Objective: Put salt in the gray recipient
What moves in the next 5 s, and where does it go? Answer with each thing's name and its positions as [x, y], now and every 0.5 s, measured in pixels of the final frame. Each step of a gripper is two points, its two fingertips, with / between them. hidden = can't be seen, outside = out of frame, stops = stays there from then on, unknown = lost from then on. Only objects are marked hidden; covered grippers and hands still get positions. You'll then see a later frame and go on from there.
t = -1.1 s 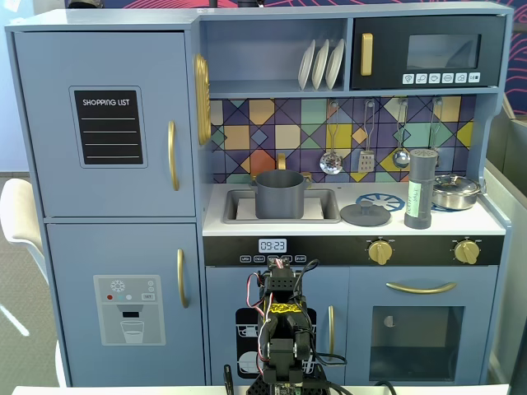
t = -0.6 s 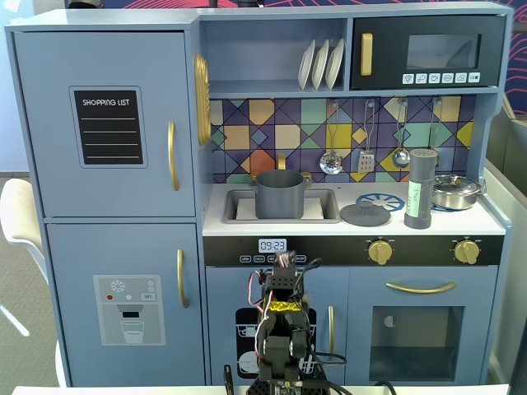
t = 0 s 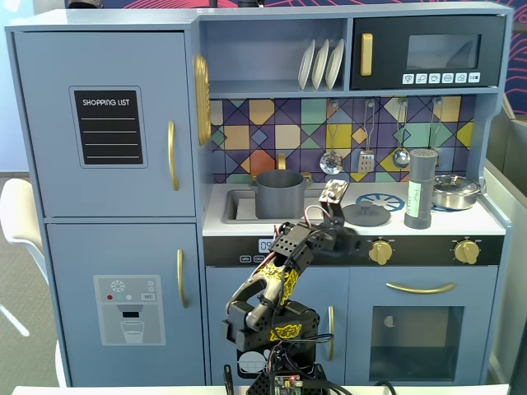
gray salt shaker: [420, 188] [420, 188] [420, 188] [420, 188] [420, 188] [420, 188] [377, 175] [334, 161] [293, 146] [267, 130] [272, 137]
black robot gripper: [354, 238]/[361, 241] [382, 202]/[399, 205] [385, 193]/[403, 200] [395, 190]/[416, 195] [405, 186]/[429, 190] [414, 183]/[441, 185] [374, 165]/[389, 177] [334, 147]/[337, 168] [297, 130]/[288, 157] [278, 123]/[256, 140] [285, 129]/[260, 143]

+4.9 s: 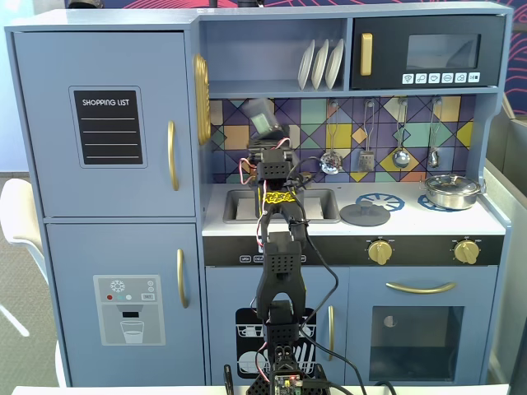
gray salt shaker: [273, 137] [268, 137] [262, 131] [256, 125] [315, 144] [374, 163] [419, 179] [419, 185] stops
black robot gripper: [286, 128]/[261, 142] [281, 130]/[257, 144] [274, 124]/[250, 139] [268, 118]/[243, 133] [320, 138]/[313, 149] [372, 158]/[384, 164] [412, 174]/[438, 178] [412, 180]/[438, 183] [411, 181]/[438, 186] [407, 185]/[441, 196] [280, 202]/[311, 209]

